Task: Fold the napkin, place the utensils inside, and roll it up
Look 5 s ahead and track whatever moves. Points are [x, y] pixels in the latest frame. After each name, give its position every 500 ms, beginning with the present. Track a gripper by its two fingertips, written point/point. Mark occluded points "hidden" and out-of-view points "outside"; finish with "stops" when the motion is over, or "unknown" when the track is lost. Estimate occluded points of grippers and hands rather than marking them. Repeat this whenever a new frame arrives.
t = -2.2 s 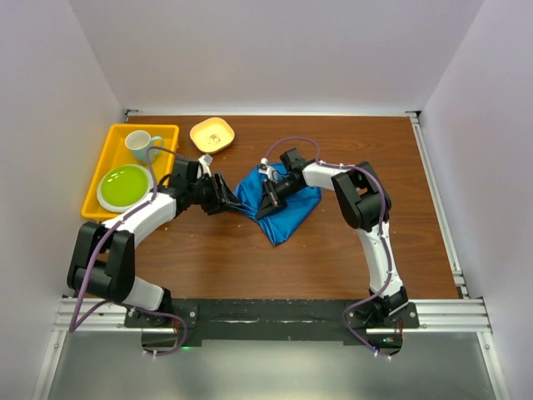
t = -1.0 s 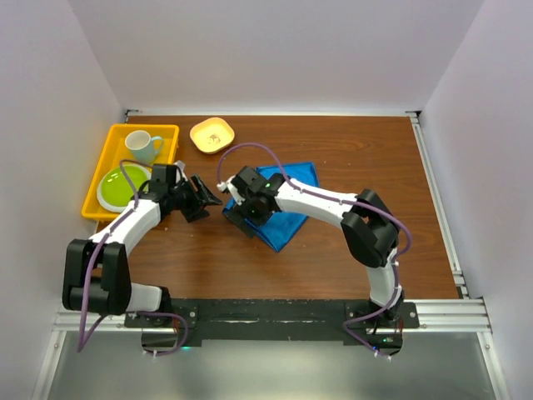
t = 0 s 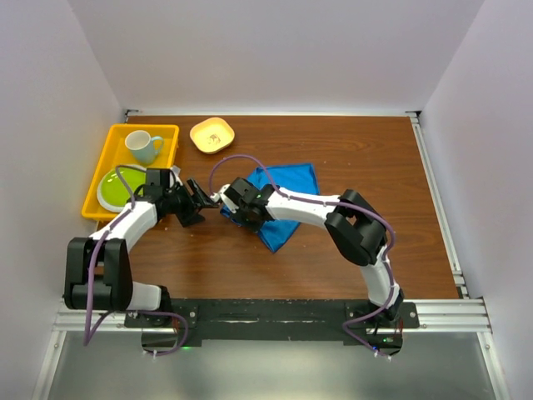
blue cloth napkin: [277, 202] [277, 205] [277, 207] [277, 208] [277, 208] [277, 205] [280, 203] [282, 204] [282, 209] [283, 213] [289, 214]
robot's left gripper: [204, 218]/[217, 206] [219, 224]/[231, 209] [231, 222]/[243, 206] [237, 219]/[247, 206] [237, 217]/[239, 215] [239, 213]/[239, 213] [241, 215]/[241, 215] [241, 215]/[241, 215] [240, 218]/[242, 217] [226, 206]/[235, 200] [244, 207]/[247, 206]
robot's right gripper: [253, 227]/[254, 227] [252, 223]/[252, 223] [251, 228]/[251, 228] [251, 227]/[251, 227] [251, 227]/[251, 227] [251, 226]/[254, 223] [245, 234]/[257, 218] [246, 226]/[254, 217] [248, 225]/[248, 225] [254, 227]/[254, 227] [260, 226]/[260, 226]

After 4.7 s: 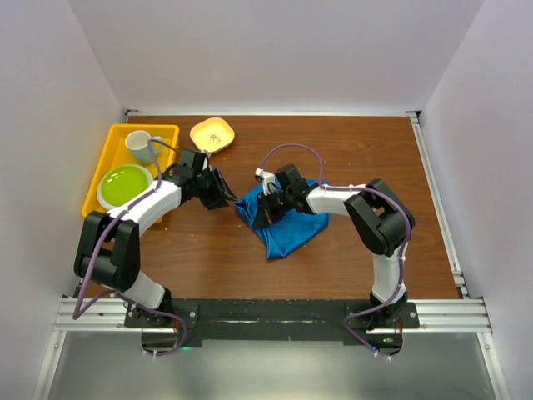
blue cloth napkin: [284, 214] [291, 213] [291, 213] [292, 212] [292, 209] stops
robot's left gripper: [228, 204]/[236, 199] [250, 204]/[251, 204] [258, 204]/[258, 204] stops
robot's right gripper: [254, 227]/[254, 227] [261, 224]/[261, 224] [262, 223]/[262, 223] [260, 219]/[266, 222] [267, 223]/[287, 217] [266, 240]/[285, 224] [277, 245]/[291, 231] [286, 237]/[294, 229] [291, 233]/[293, 231] [284, 230]/[295, 219] [265, 222]/[275, 212]

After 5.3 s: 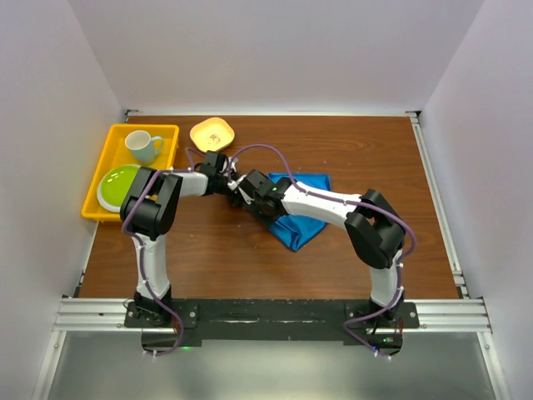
blue cloth napkin: [293, 207] [293, 207] [289, 207] [276, 208] [268, 213] [270, 213] [272, 218] [269, 221] [266, 219] [262, 215] [260, 214]
robot's left gripper: [259, 203]/[259, 203] [259, 203]/[259, 203] [258, 203]/[258, 203] [234, 195]/[243, 189] [222, 220]/[238, 208] [232, 230]/[243, 216] [241, 219]/[241, 219] [238, 222]/[238, 221] [237, 223]/[237, 222] [232, 229]/[238, 220] [217, 218]/[234, 206]
robot's right gripper: [265, 224]/[268, 221] [264, 231]/[273, 221] [268, 226]/[271, 224] [255, 225]/[255, 225] [248, 232]/[248, 232] [248, 232]/[248, 232] [248, 233]/[248, 233] [243, 236]/[257, 226] [237, 242]/[250, 228] [242, 230]/[242, 230] [238, 229]/[238, 229]

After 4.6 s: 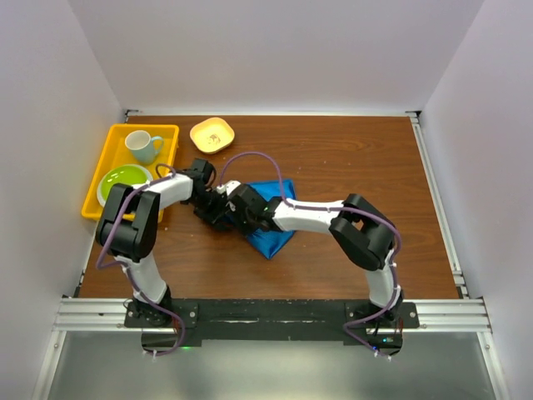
robot's left gripper: [229, 230]/[238, 218] [220, 215]/[233, 206] [239, 215]/[239, 215] [239, 216]/[239, 216] [240, 217]/[240, 217] [240, 216]/[240, 216] [240, 216]/[240, 216] [239, 215]/[239, 215] [239, 215]/[239, 215] [238, 214]/[238, 214] [212, 185]/[218, 182]
robot's right gripper: [241, 229]/[242, 229] [238, 230]/[238, 230] [243, 231]/[243, 231] [245, 231]/[245, 231] [245, 222]/[255, 224] [259, 222]/[271, 216] [271, 233]/[279, 228] [242, 234]/[257, 214] [242, 238]/[253, 218] [245, 229]/[246, 227] [238, 227]/[239, 226]

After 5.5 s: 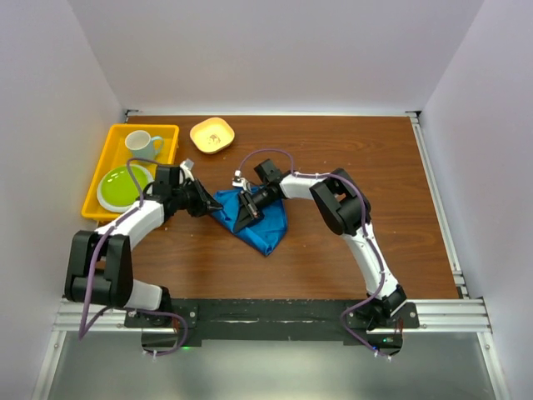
robot's left gripper: [222, 207]/[222, 207] [232, 208]/[232, 208] [235, 204]/[235, 204] [236, 203]/[236, 203] [237, 204]/[237, 204] [235, 203]/[235, 203] [222, 187]/[224, 185] [242, 200]/[242, 200] [245, 202]/[245, 202] stops
robot's right gripper: [235, 233]/[236, 233] [237, 232]/[238, 233] [237, 228]/[243, 230] [243, 223]/[260, 212] [236, 229]/[248, 211] [241, 224]/[243, 221] [241, 220]/[243, 219] [244, 226]/[245, 226] [244, 224]/[250, 226] [247, 223]/[265, 212] [244, 226]/[254, 214]

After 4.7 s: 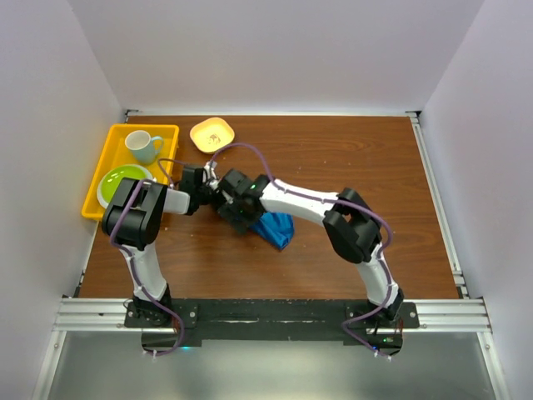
robot's left gripper: [244, 203]/[244, 203] [244, 205]/[244, 205] [234, 200]/[238, 196] [242, 199]/[244, 198] [246, 201]/[247, 201] [246, 203]/[246, 203] [247, 202]/[248, 202] [246, 204]/[247, 204] [246, 204]/[246, 204] [245, 204]/[246, 204] [234, 194]/[237, 192]
robot's right gripper: [243, 230]/[259, 213] [250, 220]/[252, 218] [252, 215]/[254, 214] [248, 223]/[249, 223] [250, 225]/[252, 227] [255, 218]/[266, 219] [269, 223]/[281, 219] [249, 213]/[267, 200] [245, 232]/[258, 212] [256, 227]/[260, 219] [245, 222]/[247, 219]

